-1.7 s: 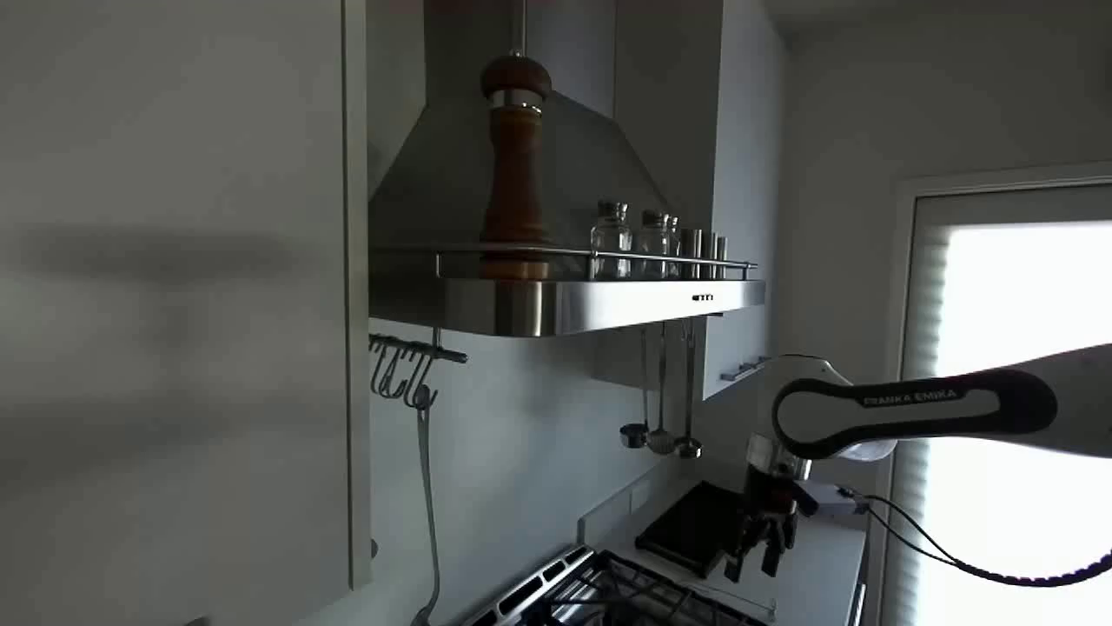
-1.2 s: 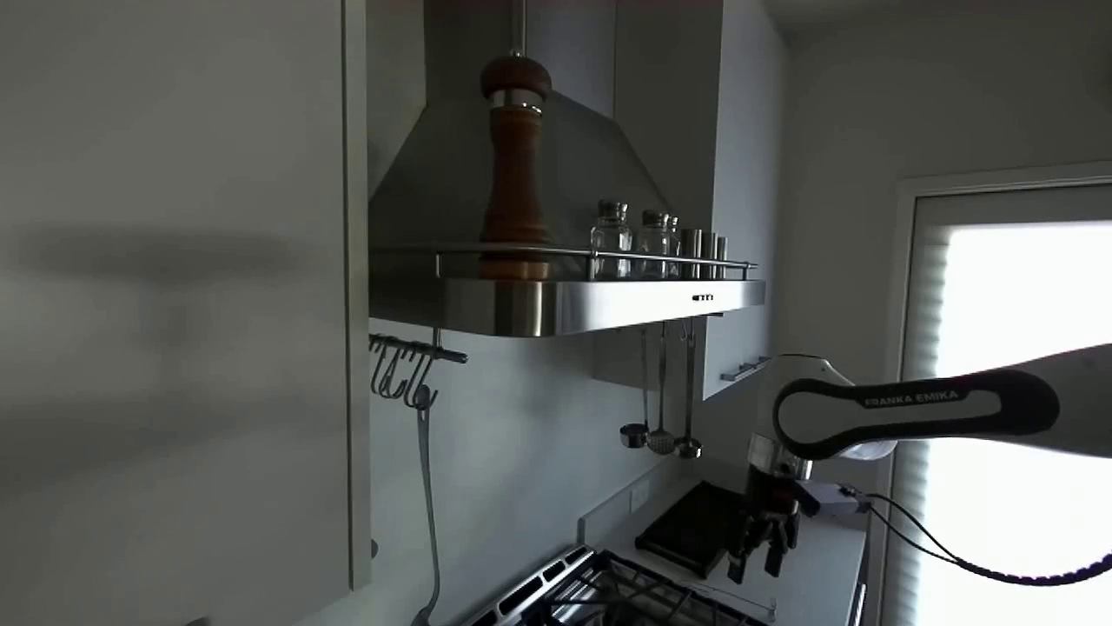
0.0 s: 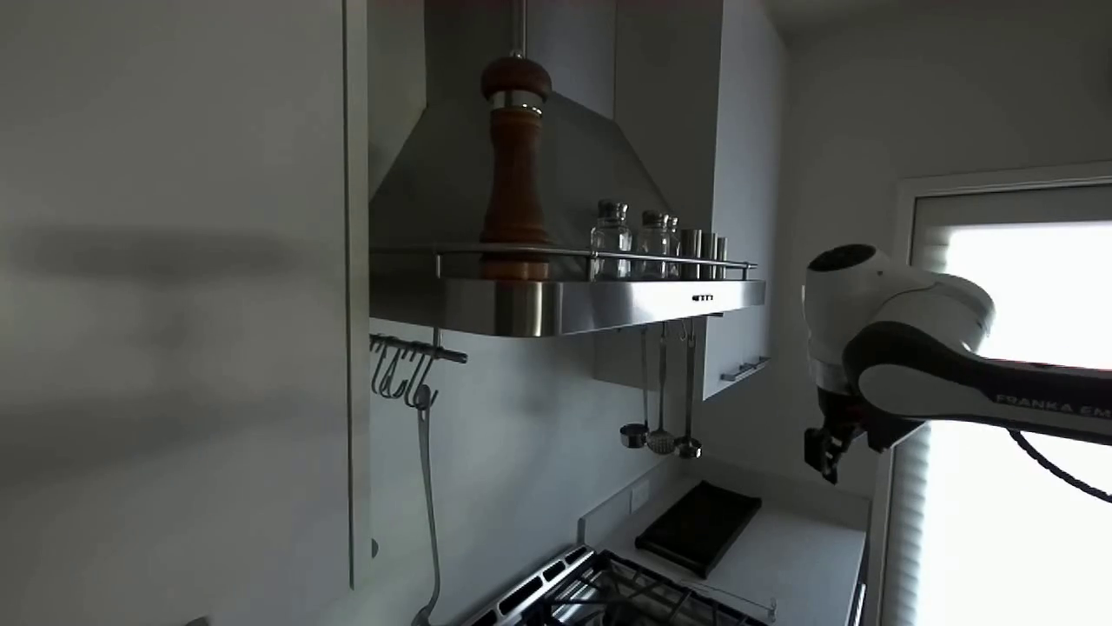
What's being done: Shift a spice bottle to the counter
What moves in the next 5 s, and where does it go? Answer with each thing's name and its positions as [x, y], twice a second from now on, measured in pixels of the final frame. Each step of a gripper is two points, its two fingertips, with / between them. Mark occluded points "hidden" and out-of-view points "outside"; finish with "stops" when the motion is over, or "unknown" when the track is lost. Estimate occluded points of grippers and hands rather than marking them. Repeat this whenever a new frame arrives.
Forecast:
gripper: [872, 449]/[831, 478] [869, 449]/[829, 479] [884, 347]/[845, 381] [875, 293]/[833, 324] [871, 290]/[830, 321] [861, 244]/[817, 270] [826, 223]/[784, 243] [787, 227]/[747, 240] [762, 230]/[725, 241] [755, 233]/[719, 242] [751, 238]/[717, 248]

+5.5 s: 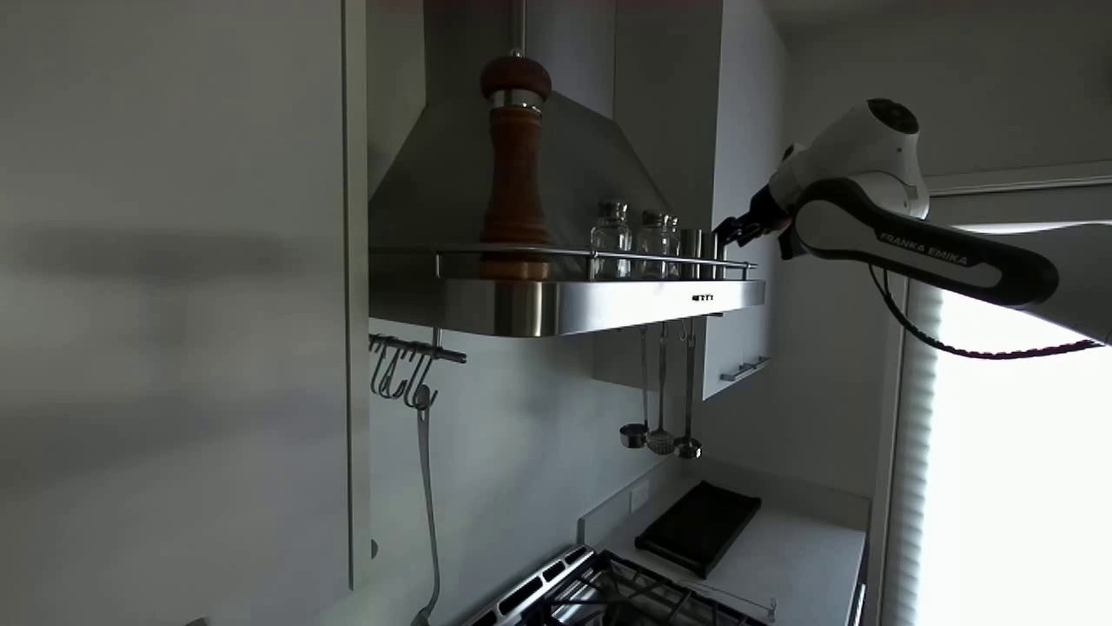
small stainless steel spice shaker: [718, 256] [719, 256] [721, 256] [735, 233] [764, 219] [792, 234] [803, 271] [806, 281] [806, 308] [807, 361] [810, 398]
gripper: [740, 242]/[713, 249] [737, 245]/[709, 251] [728, 249]/[715, 252] [742, 227]/[728, 230] [773, 208]/[758, 212] [802, 226]/[785, 229] [814, 266]/[796, 267] [815, 273]/[797, 274] [819, 302]/[802, 302] [811, 356]/[795, 354] [819, 405]/[803, 402]

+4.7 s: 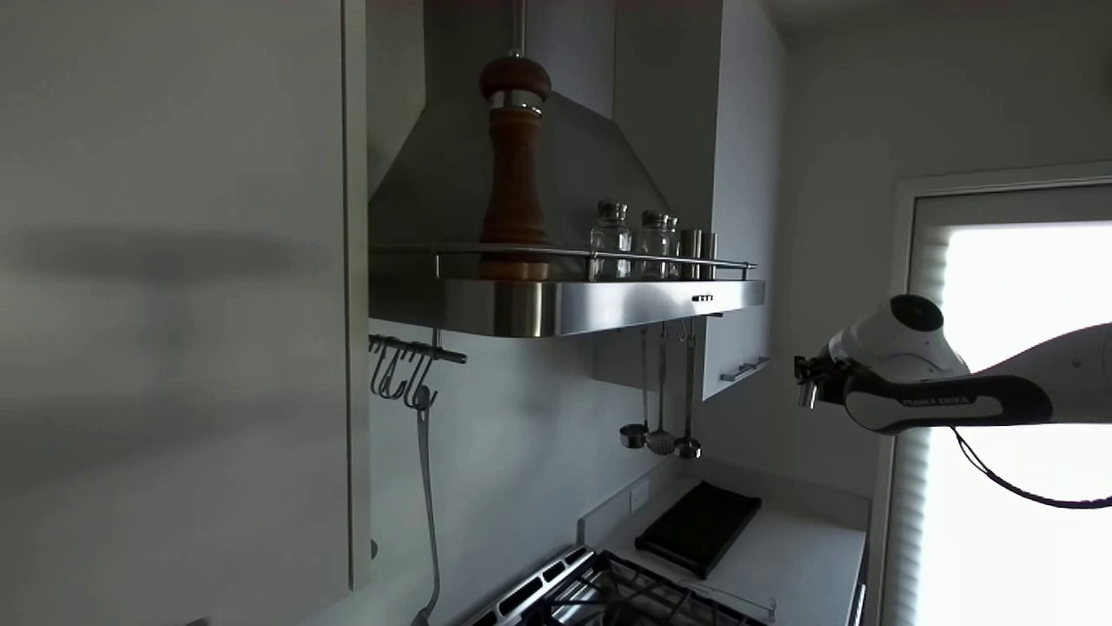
small stainless steel spice shaker: [808, 388] [811, 407] [813, 438] [806, 464] [797, 482] [794, 489] [792, 501] [785, 520] hidden hidden hidden
gripper: [815, 383]/[799, 380] [818, 405]/[803, 403] [819, 432]/[803, 430] [816, 462]/[801, 458] [801, 479]/[787, 476] [795, 487]/[781, 483] [805, 496]/[791, 492] [796, 515]/[783, 511] [786, 529]/[773, 526] [779, 536]/[766, 533] [778, 535]/[766, 532]

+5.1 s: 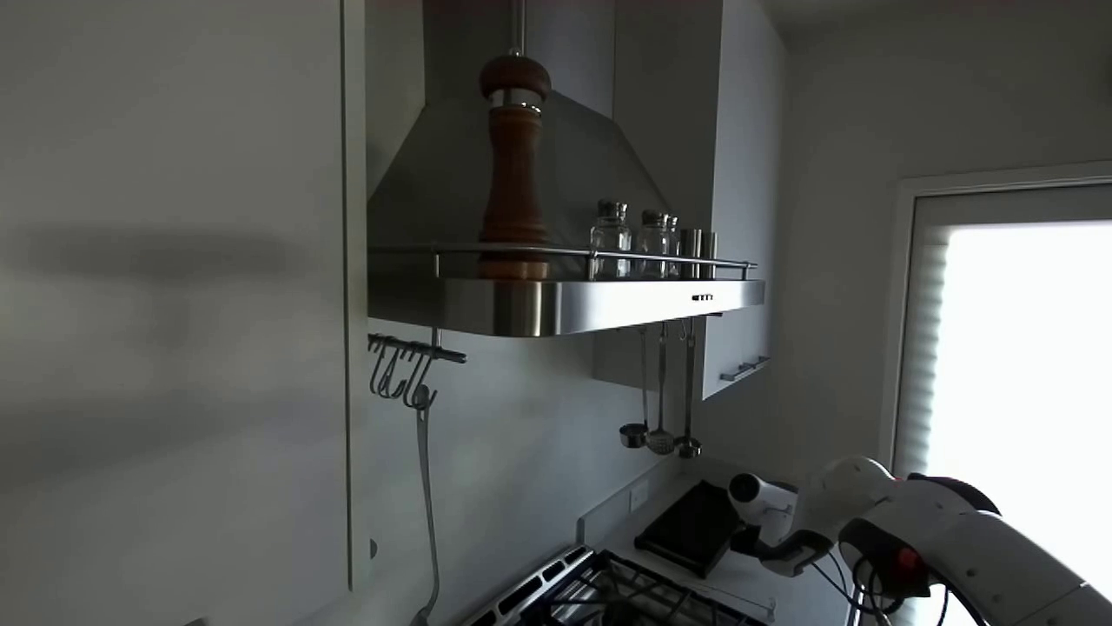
gripper: [778, 536]/[766, 533] [770, 546]/[757, 542] [765, 554]/[752, 551] [769, 558]/[743, 551] [778, 543]/[745, 533] [781, 533]/[748, 523] [795, 532]/[758, 529] [814, 529]/[776, 531] [830, 531]/[791, 536] [840, 522]/[801, 530] [843, 506]/[803, 517]

